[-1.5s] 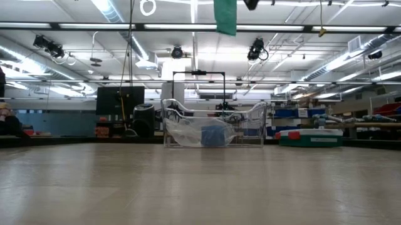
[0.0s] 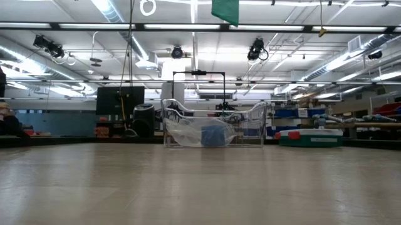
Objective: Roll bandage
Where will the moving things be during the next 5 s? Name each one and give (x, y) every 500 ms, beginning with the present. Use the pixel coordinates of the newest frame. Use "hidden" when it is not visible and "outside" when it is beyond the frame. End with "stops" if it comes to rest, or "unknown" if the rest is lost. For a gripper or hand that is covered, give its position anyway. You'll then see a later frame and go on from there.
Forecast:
green bandage: (226, 9) (225, 10) (225, 11) (225, 11) hidden hidden (216, 10) (214, 8) (217, 5) (217, 3) (212, 8)

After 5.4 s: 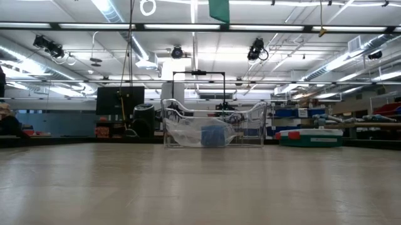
green bandage: (219, 9) hidden hidden (231, 7) hidden (184, 7) (192, 6) (201, 4) hidden (212, 1) hidden

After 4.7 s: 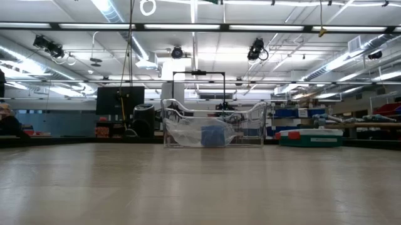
green bandage: (212, 1) hidden hidden hidden hidden (206, 2) (196, 4) (191, 4) (187, 4) (184, 5) (181, 7)

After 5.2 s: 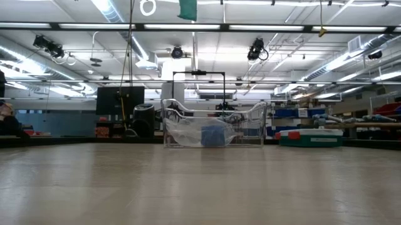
green bandage: (188, 8) (179, 7) (179, 7) hidden hidden hidden (201, 3) (201, 4) (201, 5) (200, 6) hidden

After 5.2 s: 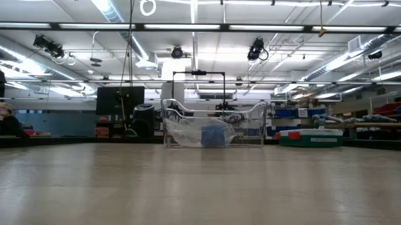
green bandage: hidden (231, 1) hidden hidden (238, 7) hidden hidden hidden (239, 9) (236, 10) (232, 10)

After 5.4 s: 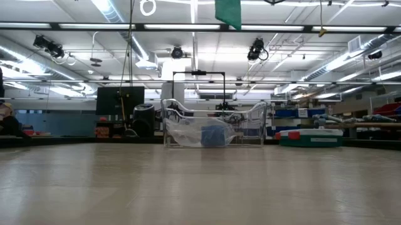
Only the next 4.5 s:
green bandage: (228, 11) (227, 9) (225, 7) (224, 5) (223, 4) (221, 3) hidden hidden hidden (217, 1)

